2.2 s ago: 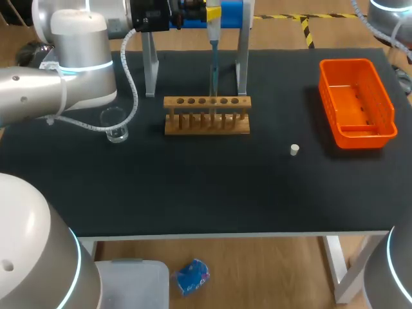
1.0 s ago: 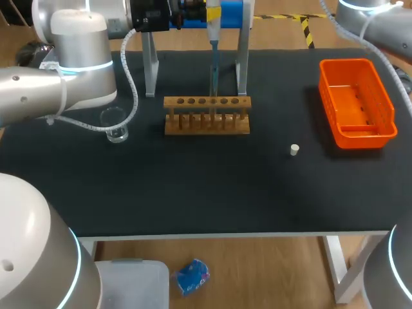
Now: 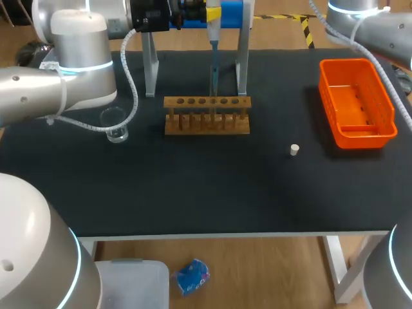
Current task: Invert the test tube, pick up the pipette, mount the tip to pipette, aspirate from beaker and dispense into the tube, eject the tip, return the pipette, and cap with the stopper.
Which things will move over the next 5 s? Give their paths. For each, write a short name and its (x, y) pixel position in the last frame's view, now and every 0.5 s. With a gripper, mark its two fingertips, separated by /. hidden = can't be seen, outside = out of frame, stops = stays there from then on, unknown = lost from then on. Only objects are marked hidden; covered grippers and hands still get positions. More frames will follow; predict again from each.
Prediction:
robot's right gripper: outside outside outside outside outside outside outside outside outside (266, 30)/(254, 10) (262, 55)/(253, 33)

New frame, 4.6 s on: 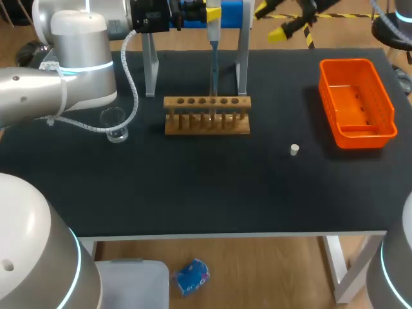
white and blue pipette: (214, 19) (214, 19) (214, 19) (214, 19) (214, 19) (214, 17) (214, 12) (215, 7) (216, 3) (216, 0) (221, 0)
translucent blue pipette tip: (215, 80) (215, 80) (215, 80) (215, 80) (215, 80) (214, 78) (213, 74) (213, 69) (212, 63) (212, 52) (216, 41)
robot's left gripper: (219, 5)/(221, 9) (219, 5)/(221, 9) (219, 5)/(221, 9) (219, 5)/(221, 9) (219, 5)/(221, 9) (219, 3)/(221, 8) outside/(221, 2) outside outside outside outside
robot's right gripper: (264, 39)/(253, 19) (262, 55)/(254, 33) (259, 66)/(253, 44) (250, 83)/(248, 59) (240, 91)/(238, 67) stops

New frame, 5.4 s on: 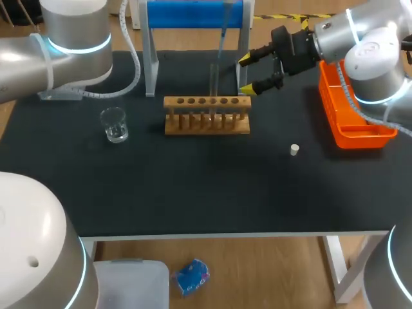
white and blue pipette: (229, 0) (242, 8) (243, 35) (242, 44) (241, 58) (241, 72) (243, 82) (244, 86) (245, 89) (245, 88) (253, 85)
translucent blue pipette tip: (221, 48) (230, 71) (233, 97) (234, 106) (235, 117) (236, 128) (237, 137) (238, 140) (239, 142) (240, 142) (247, 138)
robot's left gripper: outside outside (252, 17)/(254, 25) (250, 25)/(252, 32) (247, 39)/(249, 46) (247, 63)/(249, 70) (249, 72)/(252, 79) (252, 77)/(254, 84) (250, 78)/(253, 85) (249, 78)/(252, 85) (234, 62)/(244, 83)
robot's right gripper: (239, 91)/(238, 67) (239, 91)/(237, 67) (255, 95)/(250, 68) (259, 110)/(253, 82) (257, 110)/(251, 83) (248, 111)/(241, 85) (239, 110)/(232, 84) (232, 104)/(227, 86) (232, 101)/(228, 88) (231, 101)/(229, 94) (236, 97)/(234, 90)

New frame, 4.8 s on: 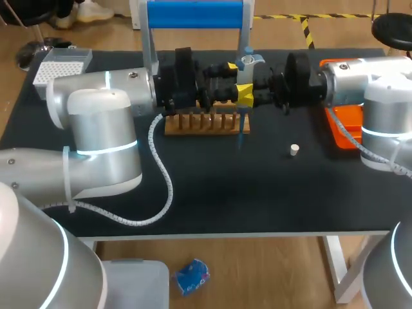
white and blue pipette: (245, 87) (265, 83) (301, 66) (336, 51) (368, 41) (388, 43) (388, 38) stops
translucent blue pipette tip: (241, 141) (257, 135) (285, 120) (314, 105) (344, 93) (361, 94) (360, 90) stops
robot's left gripper: (246, 70)/(252, 85) (224, 62)/(237, 83) (224, 63)/(237, 84) (237, 36)/(252, 59) (260, 12)/(276, 36) (292, 6)/(307, 30) (306, 8)/(322, 32) (306, 8)/(322, 32) outside/(338, 21) outside/(375, 11) outside/(389, 9)
robot's right gripper: (233, 98)/(231, 91) (252, 93)/(250, 85) (288, 78)/(286, 70) (322, 63)/(320, 56) (356, 50)/(354, 43) (376, 51)/(374, 44) (375, 46)/(373, 40) stops

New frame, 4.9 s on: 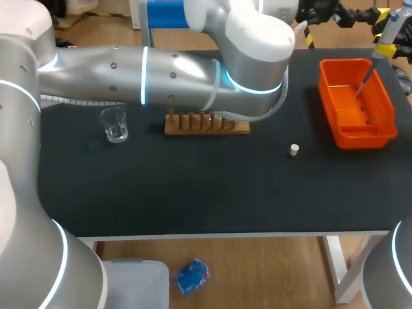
translucent blue pipette tip: (360, 89) (360, 89) (360, 89) (360, 89) (360, 89) (360, 90) (358, 94) (344, 107) (346, 115) stops
robot's left gripper: outside/(389, 9) outside/(382, 7) (390, 2)/(390, 2) (397, 3)/(397, 3) (400, 6)/(400, 6) (399, 9)/(399, 9) (397, 11)/(397, 11) (396, 14)/(396, 14) outside/(397, 1) outside outside/(374, 20)

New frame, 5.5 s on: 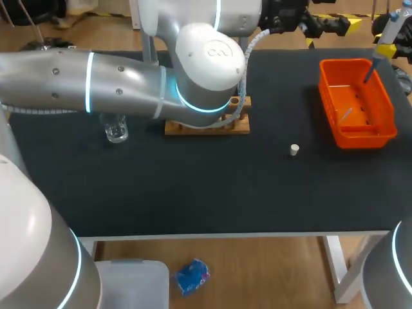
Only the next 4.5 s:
white and blue pipette: (388, 37) (380, 38) (353, 41) (324, 53) (323, 54) (294, 76) (261, 89) (253, 89) (242, 93) (233, 92)
robot's left gripper: outside/(360, 20) outside/(328, 25) (267, 20)/(286, 46) (239, 29)/(255, 55) (228, 29)/(242, 56) (223, 47)/(236, 76) (217, 61)/(228, 90) (216, 61)/(227, 91) (227, 67)/(238, 95) (229, 70)/(240, 98)
robot's right gripper: (376, 46)/(373, 40) (367, 47)/(364, 40) (340, 52)/(336, 44) (309, 64)/(306, 55) (309, 65)/(306, 56) (279, 88)/(277, 79) (243, 104)/(240, 96) (242, 104)/(238, 95) (229, 108)/(226, 100) (220, 105)/(217, 97)

